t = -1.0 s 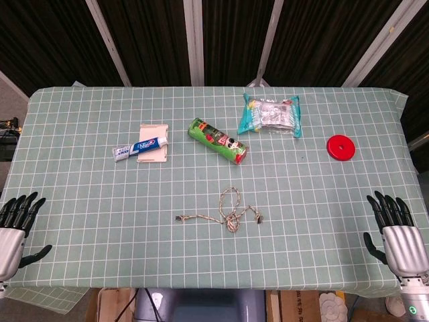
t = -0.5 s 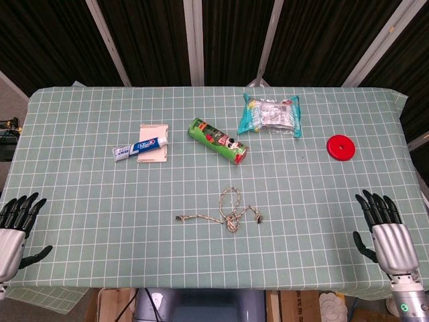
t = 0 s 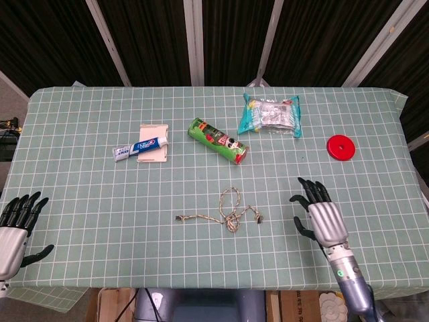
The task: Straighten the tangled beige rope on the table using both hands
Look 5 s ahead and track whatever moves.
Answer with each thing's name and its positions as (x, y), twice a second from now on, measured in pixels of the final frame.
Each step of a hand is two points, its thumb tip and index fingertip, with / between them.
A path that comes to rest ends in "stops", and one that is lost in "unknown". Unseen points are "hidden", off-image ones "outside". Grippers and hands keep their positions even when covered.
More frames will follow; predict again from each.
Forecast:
left hand: (53, 246)/(48, 199) (54, 245)/(48, 198) (54, 245)/(48, 197) (54, 245)/(48, 197) (54, 245)/(48, 197) (54, 245)/(49, 197) (54, 245)/(49, 197) (54, 245)/(49, 197) (54, 245)/(49, 197) (54, 245)/(50, 197) (70, 240)/(69, 193)
right hand: (296, 217)/(290, 200) (271, 213)/(267, 201) (261, 215)/(258, 205) (258, 215)/(256, 205) (253, 215)/(250, 206) (254, 214)/(252, 205) (256, 213)/(254, 204) (258, 211)/(256, 202) (262, 211)/(260, 202) stops

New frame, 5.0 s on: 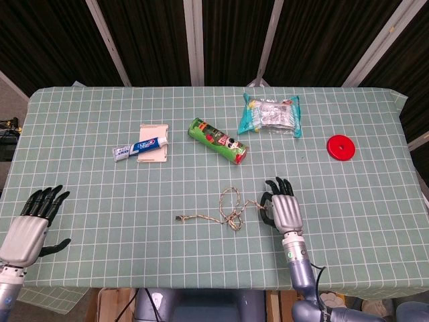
beige braided rope: (229, 212) (229, 212) (230, 212) (231, 212) (231, 212) (229, 206) (219, 206) (210, 212) stops
left hand: (70, 240)/(69, 193) (137, 220)/(143, 198) (178, 222)/(181, 209) (185, 222)/(187, 214) (184, 220)/(185, 216) (156, 209)/(157, 206) (112, 206)/(113, 203) (75, 212)/(76, 209) (76, 215)/(77, 211) (82, 219)/(84, 207) (71, 227)/(68, 188)
right hand: (262, 209)/(262, 205) (267, 208)/(267, 205) (273, 206)/(273, 203) (275, 205)/(275, 202) (275, 206)/(275, 202) (296, 201)/(296, 198) (323, 202)/(324, 199) (347, 204)/(348, 201) (352, 209)/(353, 205) (349, 211)/(353, 186) (349, 214)/(355, 180)

